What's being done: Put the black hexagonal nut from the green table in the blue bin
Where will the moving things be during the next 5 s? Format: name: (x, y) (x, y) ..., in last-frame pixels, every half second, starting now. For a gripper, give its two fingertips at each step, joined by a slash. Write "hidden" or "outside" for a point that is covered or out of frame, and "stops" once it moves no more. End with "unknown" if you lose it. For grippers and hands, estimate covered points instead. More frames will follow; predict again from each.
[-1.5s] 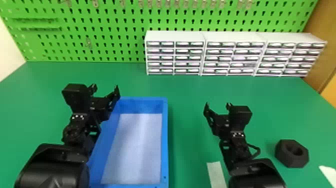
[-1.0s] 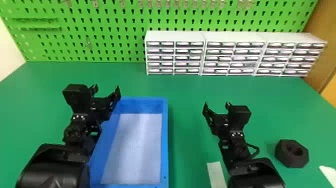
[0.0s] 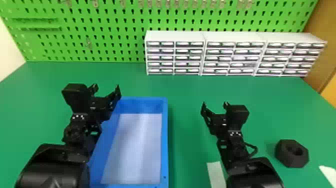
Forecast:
robot's right gripper: (205, 102)/(224, 102) (206, 102)/(224, 102) (206, 102)/(224, 102) (214, 97)/(233, 97) (234, 89)/(253, 88) (258, 91)/(278, 92) (265, 100)/(286, 100) (276, 107)/(297, 106) (288, 121)/(310, 120) (295, 134)/(317, 134) (294, 143)/(316, 142)

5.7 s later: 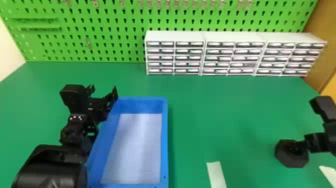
black hexagonal nut: (292, 153) (292, 154) (290, 153) (290, 151) (285, 130) (270, 105) (242, 84) (213, 73) (183, 80) (155, 89) (141, 108)
robot's left gripper: (94, 85)/(114, 86) (95, 85)/(115, 86) (95, 85)/(115, 86) (95, 85)/(115, 86) (95, 85)/(114, 86) (94, 85)/(114, 86) (94, 85)/(114, 86) (92, 85)/(112, 86) (86, 85)/(107, 86) stops
robot's right gripper: (290, 147)/(310, 146) (292, 151)/(308, 150) (296, 151)/(302, 151) (296, 150)/(302, 149) (297, 131)/(303, 131) (276, 100)/(281, 99) (248, 79)/(253, 76) (217, 67)/(222, 65) (183, 71)/(188, 68) (158, 83)/(162, 80) (145, 102)/(149, 98)

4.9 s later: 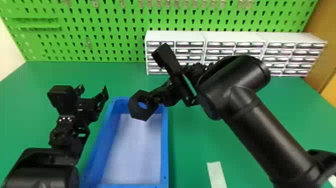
black hexagonal nut: (143, 105) (134, 122) (134, 131) (133, 136) stops
robot's right gripper: (147, 99)/(150, 95) (138, 115)/(141, 111) (137, 123)/(141, 119) (136, 126)/(145, 115) (136, 126)/(147, 114) (136, 112)/(148, 101) (149, 86)/(162, 77) (174, 71)/(188, 65) (200, 66)/(217, 63) (213, 73)/(230, 71) (224, 78)/(242, 77)

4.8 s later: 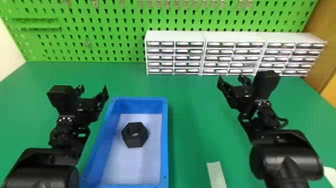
robot's right gripper: (221, 76)/(238, 75) (228, 80)/(245, 81) (228, 85)/(246, 86) (230, 85)/(247, 86) stops

